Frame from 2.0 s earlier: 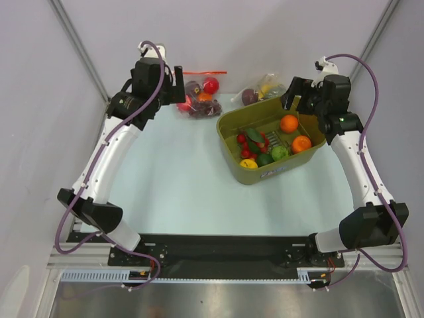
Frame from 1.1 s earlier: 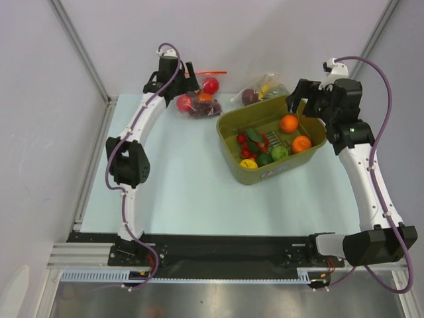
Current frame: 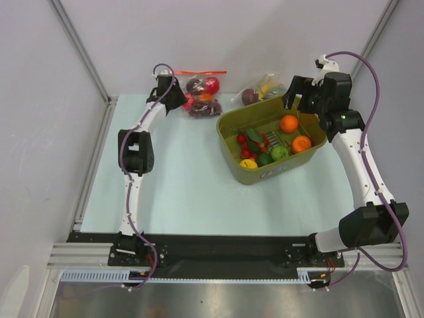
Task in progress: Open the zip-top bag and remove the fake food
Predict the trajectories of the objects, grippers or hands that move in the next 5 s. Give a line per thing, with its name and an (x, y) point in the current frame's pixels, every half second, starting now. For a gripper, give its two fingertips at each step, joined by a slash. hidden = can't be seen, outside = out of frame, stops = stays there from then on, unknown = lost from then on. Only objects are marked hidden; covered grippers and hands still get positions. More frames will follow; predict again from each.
clear zip-top bag with orange zipper: (201, 95) (197, 97) (192, 122) (194, 147) (189, 156) (189, 156) (189, 156) (189, 153) (188, 149) (187, 156) (185, 165)
red fake apple: (211, 85) (202, 87) (194, 110) (200, 136) (193, 142) (193, 142) (193, 142) (196, 139) (201, 136) (202, 143) (202, 155)
pinkish-red fake fruit: (186, 101) (184, 105) (179, 129) (182, 154) (177, 166) (176, 168) (176, 168) (177, 162) (177, 157) (174, 171) (168, 182)
dark purple fake fruit: (195, 87) (186, 89) (179, 113) (183, 136) (178, 150) (176, 151) (176, 151) (180, 144) (186, 138) (191, 156) (188, 168)
small fake orange: (205, 97) (199, 101) (193, 125) (197, 152) (196, 157) (196, 158) (196, 158) (196, 155) (195, 153) (195, 160) hidden
bunch of fake purple grapes: (205, 109) (203, 111) (198, 136) (202, 164) (201, 172) (201, 172) (201, 172) (199, 171) (195, 170) (193, 177) (187, 187)
robot's left gripper: (182, 103)/(187, 100) (186, 113)/(186, 113) (185, 133)/(185, 133) (187, 158)/(187, 158) (164, 164)/(180, 164) (143, 169)/(158, 159) (146, 165)/(159, 155) (158, 155)/(158, 155) (168, 131)/(168, 131) (176, 142)/(176, 142) (178, 151)/(178, 151)
robot's right gripper: (283, 97)/(307, 100) (281, 99)/(304, 101) (261, 96)/(282, 96) (221, 106)/(237, 100) (215, 111)/(230, 105) (219, 111)/(234, 104) (220, 116)/(236, 109) (222, 118)/(239, 110) (208, 121)/(223, 111) (194, 129)/(203, 118) (187, 132)/(194, 121)

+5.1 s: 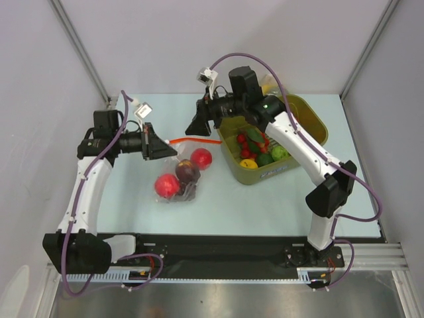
clear zip-top bag with orange zipper: (185, 168) (191, 173) (190, 174) (189, 175) (189, 175) (189, 177) (189, 178) stops
red fake apple: (201, 158) (208, 165) (208, 166) (209, 167) (209, 168) (209, 170) (209, 173) (209, 174) (209, 176) (211, 179) (211, 179)
dark purple fake fruit: (187, 172) (193, 177) (192, 178) (191, 180) (191, 181) (190, 184) (188, 187) stops
robot's left gripper: (178, 152)/(178, 152) (185, 158)/(185, 158) (185, 160)/(185, 160) (184, 160)/(184, 160) (184, 161)/(184, 161) (183, 159)/(185, 161) (183, 162)/(186, 166) (186, 158)/(186, 159) (186, 161)/(186, 161) (190, 163)/(190, 163) (191, 164)/(191, 164)
robot's right gripper: (185, 133)/(192, 121) (186, 143)/(192, 134) (187, 151)/(188, 147) (188, 150)/(188, 150) (187, 154)/(188, 152) (188, 154)/(188, 154) (188, 153)/(188, 153) (189, 153)/(189, 153) (187, 145)/(189, 142) (183, 151)/(185, 145) (183, 152)/(184, 148)

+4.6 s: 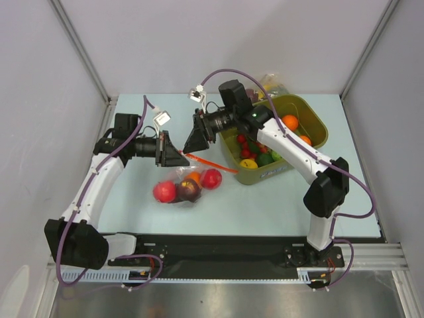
clear zip-top bag with orange zipper: (192, 179) (192, 179) (192, 179) (192, 179) (192, 180) (189, 177) (187, 175) (186, 173) (183, 172) (178, 169) (175, 166)
red fake apple: (211, 179) (211, 179) (211, 180) (211, 179) (210, 179) (208, 179) (206, 179) (203, 176) (197, 173) (192, 169) (189, 167)
pinkish-red fake fruit: (164, 191) (165, 191) (165, 191) (165, 191) (164, 191) (161, 187) (161, 182) (163, 179) (163, 177) (161, 173) (159, 169)
dark purple fake fruit: (189, 190) (189, 190) (189, 190) (189, 190) (188, 191) (184, 189) (181, 186) (179, 182) (175, 178) (171, 174) (169, 171)
bunch of fake purple grapes: (182, 195) (182, 195) (182, 195) (182, 196) (182, 197) (184, 197) (188, 196) (192, 196) (191, 195) (187, 193) (183, 190)
robot's left gripper: (190, 163)/(190, 163) (191, 164)/(191, 164) (191, 164)/(191, 164) (192, 163)/(192, 163) (190, 162)/(190, 162) (185, 157)/(185, 157) (179, 151)/(179, 151) (172, 148)/(172, 148) (167, 145)/(167, 145) (161, 141)/(161, 141) (158, 138)/(158, 138)
robot's right gripper: (183, 151)/(185, 146) (183, 153)/(184, 148) (184, 155)/(185, 153) (185, 154)/(185, 154) (189, 154)/(190, 154) (193, 156)/(194, 155) (196, 157)/(197, 157) (199, 160)/(199, 159) (200, 160)/(201, 159) stops

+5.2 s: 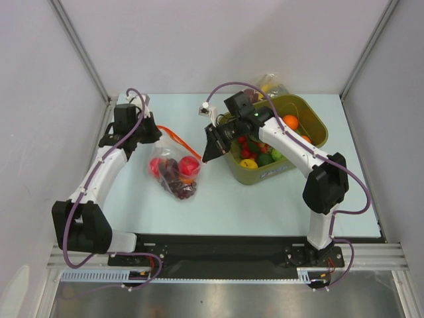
clear zip-top bag with orange zipper: (174, 165) (183, 160) (185, 162) (185, 162) (185, 162) (185, 162) (187, 160) (189, 159) stops
red fake apple: (189, 166) (197, 170) (198, 174) (198, 174) (198, 174) (199, 174) (197, 174) (197, 173) stops
pinkish-red fake fruit: (158, 167) (166, 156) (166, 158) (166, 158) (166, 158) (167, 157) (172, 155) (176, 153) (176, 153) hidden hidden
dark purple fake fruit: (169, 170) (176, 164) (177, 167) (177, 167) (177, 167) (178, 167) (179, 165) (180, 164) (182, 162) stops
robot's left gripper: (160, 133)/(160, 133) (178, 130)/(178, 130) (180, 134)/(180, 134) (180, 134)/(180, 134) (180, 134)/(180, 134) (183, 135)/(183, 135) (171, 129)/(181, 132) (193, 134)/(206, 136) (193, 138)/(209, 139) (187, 143)/(203, 143) (191, 148)/(200, 148)
robot's right gripper: (203, 161)/(204, 160) (201, 146)/(209, 138) (197, 147)/(206, 139) (201, 154)/(211, 147) (202, 156)/(211, 149) (197, 161)/(206, 155) (199, 158)/(199, 158) (199, 154)/(199, 154) (202, 152)/(202, 152) stops

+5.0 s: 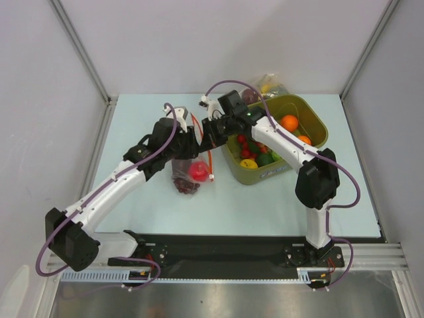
clear zip-top bag with orange zipper: (191, 157) (195, 152) (197, 152) (197, 152) (198, 154) (200, 161) (201, 166) (202, 165) (210, 163) (211, 156) (211, 152)
red fake apple: (199, 171) (199, 163) (195, 162) (198, 163) (198, 165) (200, 169) (201, 172) (201, 170) (205, 162) (206, 150) (214, 138)
dark purple fake fruit: (182, 161) (184, 162) (185, 161) (186, 162) (188, 161) hidden hidden hidden hidden (204, 159) (204, 156)
small fake orange: hidden (201, 170) (203, 168) (205, 170) (206, 171) (207, 173) (207, 176) (208, 176) (215, 172) (220, 165) (221, 162)
bunch of fake purple grapes: (187, 185) (190, 182) (193, 180) (193, 181) (193, 181) (192, 182) (189, 182) (191, 181) (202, 180) (212, 178) (214, 178)
robot's left gripper: (191, 148)/(200, 148) (183, 141)/(183, 141) (179, 144)/(179, 144) (188, 145)/(188, 145) (188, 147)/(188, 147) (188, 151)/(188, 151) (186, 155)/(186, 155) (187, 157)/(187, 157) (191, 154)/(191, 154) (195, 151)/(195, 151) (194, 149)/(194, 149)
robot's right gripper: (200, 151)/(200, 151) (211, 142)/(211, 142) (216, 140)/(217, 140) (199, 133)/(209, 128) (193, 151)/(202, 146) (190, 169)/(204, 160) (193, 180)/(208, 169) (194, 174)/(207, 165) (196, 168)/(210, 159) (202, 148)/(216, 142) (208, 135)/(221, 130)

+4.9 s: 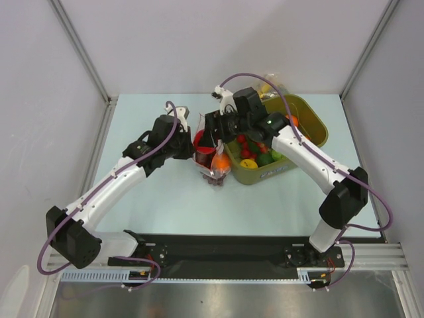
red fake apple: (205, 141) (239, 128) (274, 114) (281, 125) (284, 138) stops
robot's left gripper: (194, 150)/(194, 150) (192, 147)/(192, 147) (192, 143)/(192, 143) (192, 143)/(192, 143) (191, 143)/(191, 143) (190, 142)/(190, 142) (189, 142)/(189, 142) (189, 142)/(189, 142) (193, 146)/(193, 146) (187, 148)/(187, 148) (184, 149)/(184, 149)
robot's right gripper: (200, 143)/(213, 137) (253, 107)/(268, 108) (269, 111)/(286, 113) (269, 115)/(288, 117) (267, 116)/(286, 118) (223, 107)/(237, 103) (194, 133)/(201, 128) (201, 146)/(212, 142) (192, 152)/(207, 147) (188, 155)/(204, 149) (189, 158)/(201, 152)

